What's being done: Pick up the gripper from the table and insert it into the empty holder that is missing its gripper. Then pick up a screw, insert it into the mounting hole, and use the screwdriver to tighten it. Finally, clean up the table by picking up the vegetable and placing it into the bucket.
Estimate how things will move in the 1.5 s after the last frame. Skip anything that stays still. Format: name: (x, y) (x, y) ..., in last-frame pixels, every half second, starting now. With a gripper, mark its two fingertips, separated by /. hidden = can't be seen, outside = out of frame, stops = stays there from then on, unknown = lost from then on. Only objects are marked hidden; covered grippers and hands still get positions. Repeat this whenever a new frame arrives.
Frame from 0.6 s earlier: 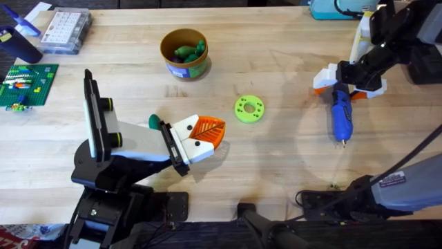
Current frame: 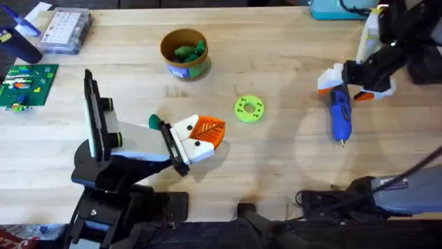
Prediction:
right gripper: (320, 93)/(354, 100) (332, 84)/(369, 90) (321, 94)/(356, 99) (316, 99)/(351, 104)

